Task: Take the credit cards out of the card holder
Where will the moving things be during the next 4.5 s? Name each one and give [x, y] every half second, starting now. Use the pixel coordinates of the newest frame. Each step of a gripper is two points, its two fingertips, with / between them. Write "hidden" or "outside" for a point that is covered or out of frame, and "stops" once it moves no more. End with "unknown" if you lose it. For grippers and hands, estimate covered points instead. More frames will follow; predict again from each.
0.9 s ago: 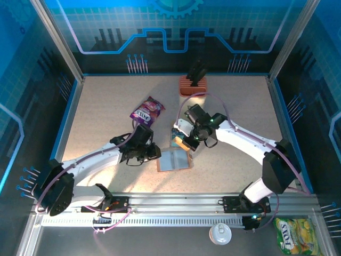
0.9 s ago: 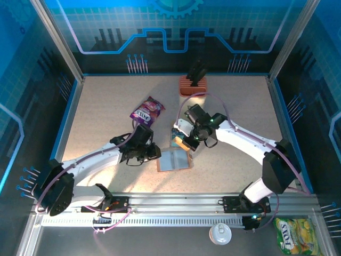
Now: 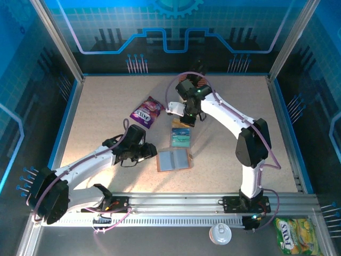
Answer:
robot's left gripper: [148, 156]/[155, 153] [147, 157]/[154, 154] [145, 157]/[152, 154] [140, 154]/[152, 149] [128, 142]/[146, 138] [103, 134]/[120, 126] [102, 129]/[120, 124] [106, 120]/[124, 117] [109, 121]/[127, 120] [113, 118]/[130, 119]
robot's right gripper: [184, 122]/[184, 122] [183, 121]/[183, 121] [184, 120]/[185, 116] [192, 127]/[195, 119] [200, 139]/[212, 124] [213, 134]/[229, 126] [223, 120]/[242, 118] [221, 121]/[239, 118] stops

